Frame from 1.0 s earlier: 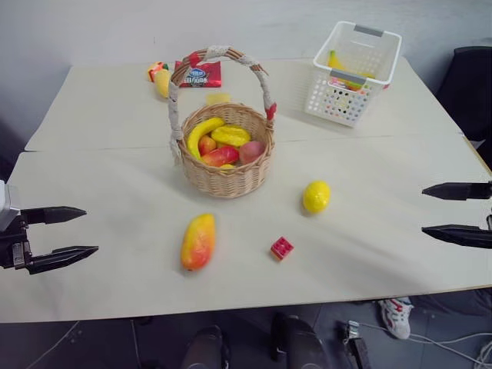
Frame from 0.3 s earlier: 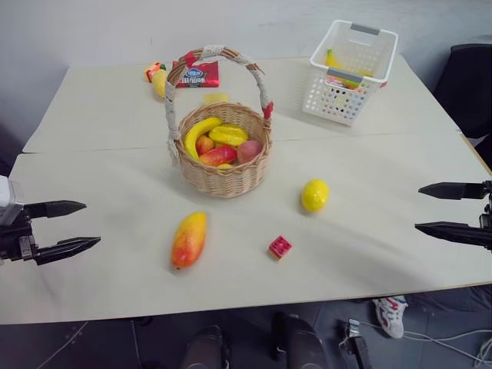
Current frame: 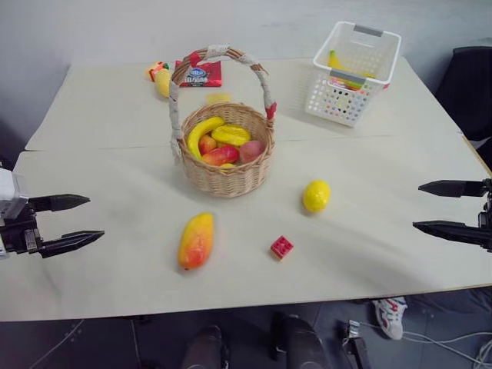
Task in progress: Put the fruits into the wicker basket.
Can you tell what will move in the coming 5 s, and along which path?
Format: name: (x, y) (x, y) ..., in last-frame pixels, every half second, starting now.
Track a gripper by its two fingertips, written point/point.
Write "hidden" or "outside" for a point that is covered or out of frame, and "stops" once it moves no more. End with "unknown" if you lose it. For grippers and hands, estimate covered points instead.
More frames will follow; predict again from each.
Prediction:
red toy brick: (281, 248) (292, 249) (297, 249) (293, 249) (347, 237) (429, 227) (430, 247) (439, 252) (438, 251) hidden hidden
yellow-red mango: (196, 241) (204, 235) (211, 233) (208, 234) (209, 233) (209, 233) (208, 234) (212, 233) (204, 223) (219, 149) (246, 136)
yellow lemon: (316, 196) (331, 200) (334, 202) (333, 200) (333, 200) (333, 200) (332, 200) (337, 202) (337, 202) (341, 204) (337, 201)
wicker basket: (227, 138) (244, 137) (251, 137) (247, 136) (248, 137) (248, 138) (246, 138) (253, 138) (252, 137) (258, 137) (251, 135)
left gripper: (91, 200)/(105, 232) (99, 200)/(112, 232) (178, 217)/(176, 264) (217, 206)/(211, 256) (238, 191)/(234, 240) (236, 188)/(241, 232) (191, 211)/(209, 244) (194, 218)/(223, 230) (191, 220)/(214, 235) (208, 154)/(229, 171) (242, 134)/(258, 149)
right gripper: (417, 188)/(412, 224) (415, 188)/(409, 224) (281, 214)/(288, 257) (281, 236)/(292, 266) (341, 230)/(341, 245) (412, 207)/(402, 224) (384, 189)/(370, 224) (324, 191)/(331, 244) (325, 193)/(327, 245) (331, 198)/(330, 250) (334, 198)/(325, 246)

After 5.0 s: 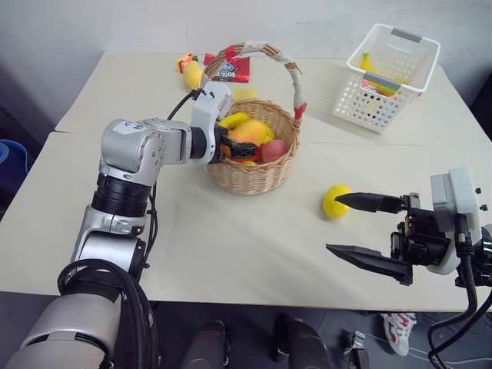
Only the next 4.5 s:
red toy brick: hidden hidden (432, 243) (429, 241) (426, 240) hidden (418, 233) hidden (421, 235) (430, 241)
yellow-red mango: (246, 136) (254, 146) (254, 147) (249, 147) (245, 147) (241, 147) (238, 145) (281, 142) (388, 161) (397, 171)
yellow lemon: (337, 201) (334, 199) (330, 195) (294, 170) (224, 127) (218, 135) (214, 134) (261, 127) (377, 139) (390, 148)
wicker basket: (251, 135) (248, 135) (245, 134) (240, 134) (236, 133) (231, 134) (227, 133) (275, 129) (392, 147) (402, 155)
left gripper: (242, 134)/(258, 149) (239, 159)/(242, 200) (242, 154)/(244, 202) (234, 142)/(240, 188) (210, 128)/(222, 171) (205, 119)/(221, 161) (202, 108)/(221, 148) (216, 104)/(233, 145) (235, 108)/(247, 148) (238, 116)/(246, 155)
right gripper: (334, 198)/(325, 246) (353, 182)/(326, 202) (341, 183)/(317, 196) (304, 159)/(280, 171) (247, 106)/(221, 122) (299, 98)/(268, 115) (271, 101)/(260, 105) (326, 101)/(316, 105) (454, 132)/(444, 136) (467, 161)/(454, 164)

